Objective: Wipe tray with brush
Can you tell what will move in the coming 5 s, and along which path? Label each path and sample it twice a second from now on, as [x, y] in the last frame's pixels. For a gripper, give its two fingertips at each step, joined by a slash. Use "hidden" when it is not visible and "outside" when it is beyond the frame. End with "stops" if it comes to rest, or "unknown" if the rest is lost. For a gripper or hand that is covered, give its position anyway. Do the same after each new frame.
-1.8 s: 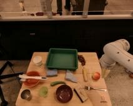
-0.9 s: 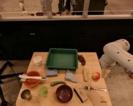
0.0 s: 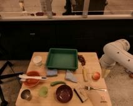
robot's right gripper: [103, 78]/[99, 63] [103, 78]/[99, 63] [98, 78]/[97, 62] [85, 78]/[84, 63] [81, 79]/[80, 63] [81, 79]/[79, 64] [68, 82]/[66, 66] [59, 84]/[56, 68] [54, 84]/[51, 68] [53, 84]/[51, 68] [42, 86]/[41, 71]

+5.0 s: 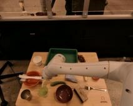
white dish brush: [32, 78] [32, 78] [32, 78] [32, 78] [32, 78] [32, 78] [32, 79] [32, 79] [31, 78] [33, 74] [36, 69]
robot's right gripper: [42, 86]/[41, 71] [35, 87]/[36, 71] [34, 85]/[36, 71] [33, 86]/[36, 71] [30, 86]/[34, 71] [29, 84]/[32, 71] [31, 81]/[32, 77] [31, 81]/[32, 77] [30, 79]/[31, 75] [33, 76]/[33, 72] [36, 69]/[36, 65]

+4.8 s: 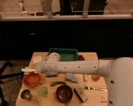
white dish brush: [35, 71] [36, 67] [38, 64] [42, 60] [48, 57] [54, 54] [59, 54] [64, 55] [66, 55] [68, 54] [69, 54]
robot's right gripper: [35, 73]/[35, 69] [37, 65]/[38, 61] [38, 64]/[38, 60] [41, 61]/[42, 57] [48, 58]/[49, 54] [53, 55]/[54, 51] [58, 55]/[59, 52] [62, 57]/[63, 54] [62, 57]/[63, 54] [64, 56]/[65, 53] [68, 56]/[69, 54]

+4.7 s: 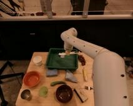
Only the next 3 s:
white dish brush: [69, 54] [69, 55] [69, 57] [69, 58] [72, 57] [69, 57] [64, 59]
robot's right gripper: [67, 56]/[68, 53] [68, 57]/[69, 55] [67, 58]/[67, 56] [68, 60]/[69, 57] [72, 59]/[74, 56] [67, 58]/[68, 55] [64, 61]/[64, 58]

